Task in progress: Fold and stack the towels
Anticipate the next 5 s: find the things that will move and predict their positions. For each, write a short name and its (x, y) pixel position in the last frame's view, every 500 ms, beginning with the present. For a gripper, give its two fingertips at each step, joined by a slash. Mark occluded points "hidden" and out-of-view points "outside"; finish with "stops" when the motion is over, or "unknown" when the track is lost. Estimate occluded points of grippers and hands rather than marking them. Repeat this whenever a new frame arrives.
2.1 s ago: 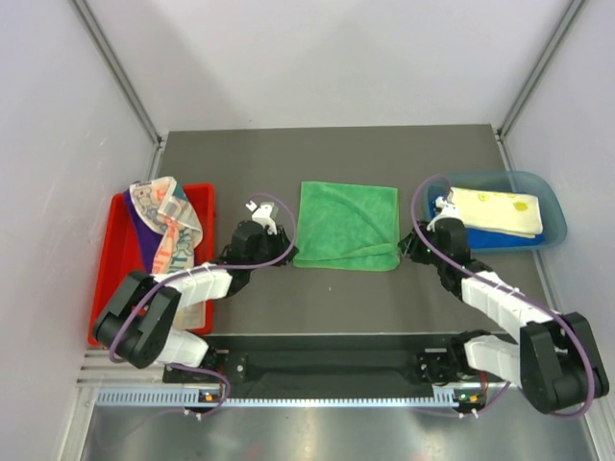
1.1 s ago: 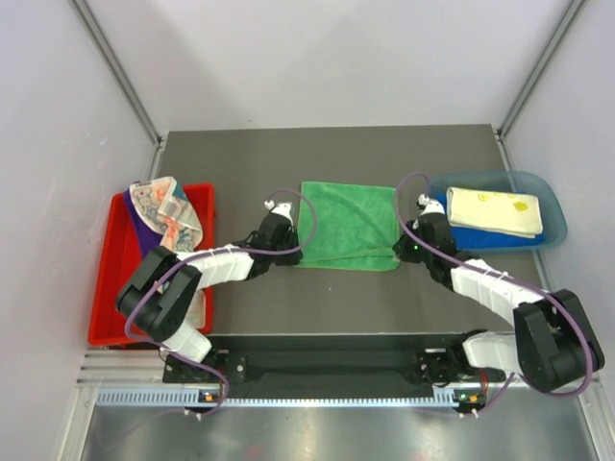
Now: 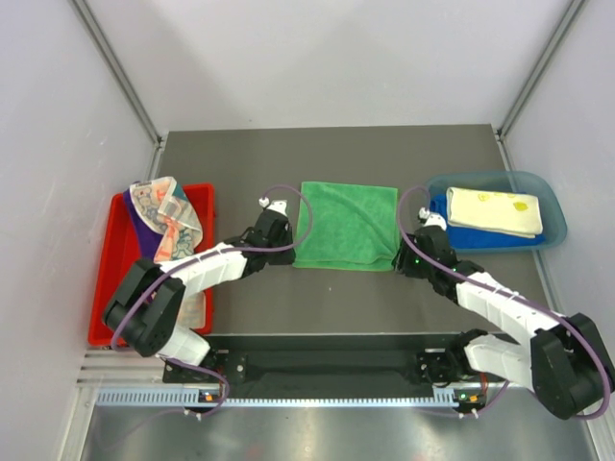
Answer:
green towel: (348, 227) (348, 227) (348, 227) (348, 227) (348, 227) (348, 227) (347, 227) (345, 231) (340, 236) (339, 238) (337, 244)
robot's left gripper: (289, 256)/(294, 255) (294, 258)/(301, 258) (293, 259)/(300, 258) (292, 259)/(299, 258) (294, 258)/(295, 258) (294, 257)/(294, 257) (292, 257)/(292, 257) (290, 254)/(290, 254) (284, 269)/(284, 269) (284, 270)/(284, 270) (278, 277)/(278, 277)
robot's right gripper: (394, 262)/(406, 264) (394, 254)/(403, 257) (389, 252)/(400, 257) (386, 253)/(394, 257) (386, 259)/(396, 263) (391, 259)/(391, 259) (391, 247)/(391, 247) (393, 267)/(394, 267) (384, 270)/(395, 274) (379, 271)/(381, 272) (386, 289)/(387, 290)

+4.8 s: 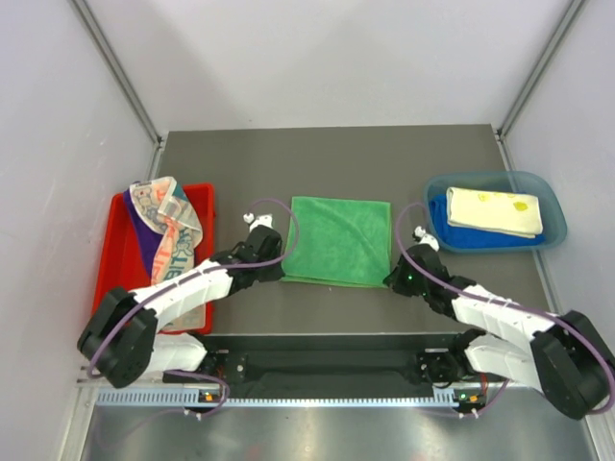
green towel: (337, 242) (336, 248) (336, 254) stops
robot's left gripper: (280, 271)/(280, 271) (271, 293)/(279, 292) (287, 246)/(292, 245) (277, 228)/(282, 227) (282, 225)/(289, 223) (289, 215)/(290, 215) (287, 215)/(287, 215) (283, 214)/(289, 213) (287, 209)/(295, 207) (288, 211)/(294, 210) (293, 210)/(293, 209)
robot's right gripper: (386, 281)/(386, 281) (381, 292)/(390, 294) (384, 242)/(396, 245) (380, 227)/(390, 229) (378, 218)/(386, 219) (383, 219)/(385, 220) (390, 214)/(390, 214) (387, 215)/(394, 217) (385, 216)/(394, 218) (382, 214)/(390, 216) (382, 214)/(387, 215)

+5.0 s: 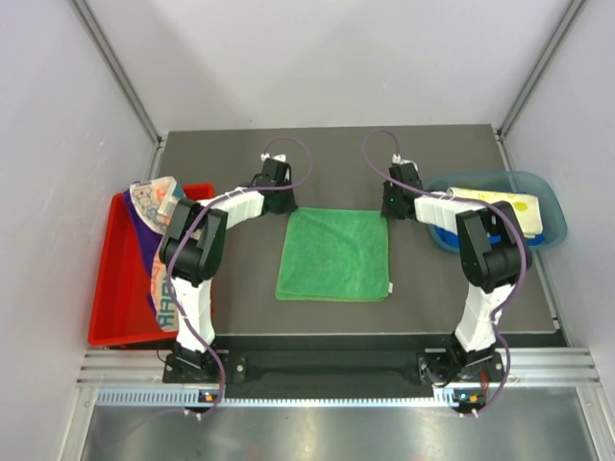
green towel: (335, 255) (331, 246) (326, 224) (328, 220) (328, 226) (327, 235) (327, 239) stops
robot's left gripper: (293, 209)/(293, 209) (285, 204)/(285, 204) (280, 181)/(280, 181) (283, 176)/(283, 176) (281, 192)/(281, 192) (276, 213)/(276, 213) (274, 225)/(274, 225) (271, 241)/(277, 239) (274, 223)/(278, 222) (277, 252)/(277, 252) (271, 254)/(271, 254)
robot's right gripper: (382, 214)/(386, 214) (379, 204)/(379, 204) (374, 179)/(374, 179) (376, 178)/(376, 178) (380, 195)/(381, 196) (376, 218)/(377, 218) (379, 230)/(379, 230) (377, 241)/(383, 242) (371, 233)/(381, 233) (366, 251)/(375, 252) (367, 250)/(376, 251)

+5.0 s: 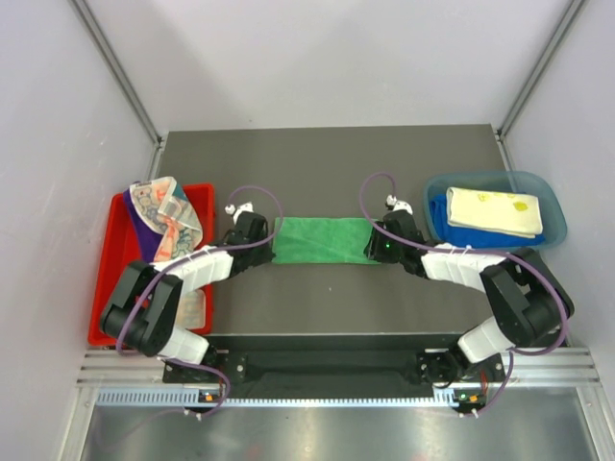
green towel: (328, 240) (328, 240) (328, 240) (328, 240) (328, 240) (328, 240) (326, 240) (350, 235) (402, 223) (428, 214) (445, 207)
robot's left gripper: (270, 255)/(270, 255) (270, 248)/(270, 248) (289, 254)/(289, 254) (285, 255)/(285, 255) (287, 245)/(291, 244) (292, 226)/(298, 225) (283, 231)/(288, 230) (273, 237)/(278, 237) (268, 249)/(272, 249) (257, 253)/(261, 254) (251, 252)/(257, 253)
robot's right gripper: (367, 250)/(376, 251) (368, 249)/(378, 251) (367, 239)/(377, 240) (376, 233)/(385, 235) (378, 230)/(395, 232) (369, 239)/(389, 240) (363, 239)/(376, 239) (372, 241)/(373, 241) (439, 202)/(440, 201) (478, 194)/(479, 194) (501, 183)/(502, 183)

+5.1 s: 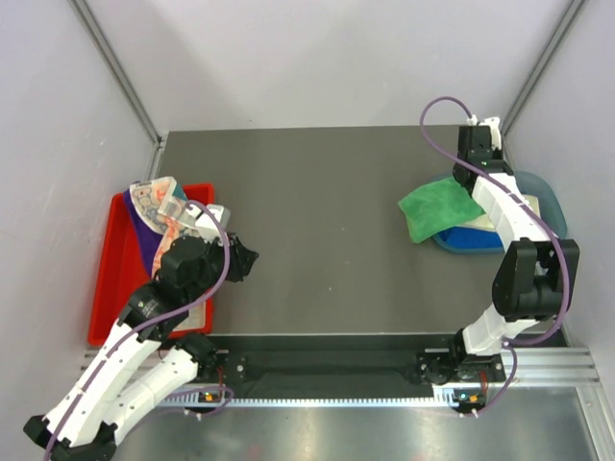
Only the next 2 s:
green towel: (447, 206) (462, 202) (471, 203) (482, 211) (485, 211)
robot's right gripper: (502, 181)/(503, 181) (514, 179)/(515, 179) (522, 180)/(523, 180) (509, 185)/(542, 187) (472, 161)/(511, 170)

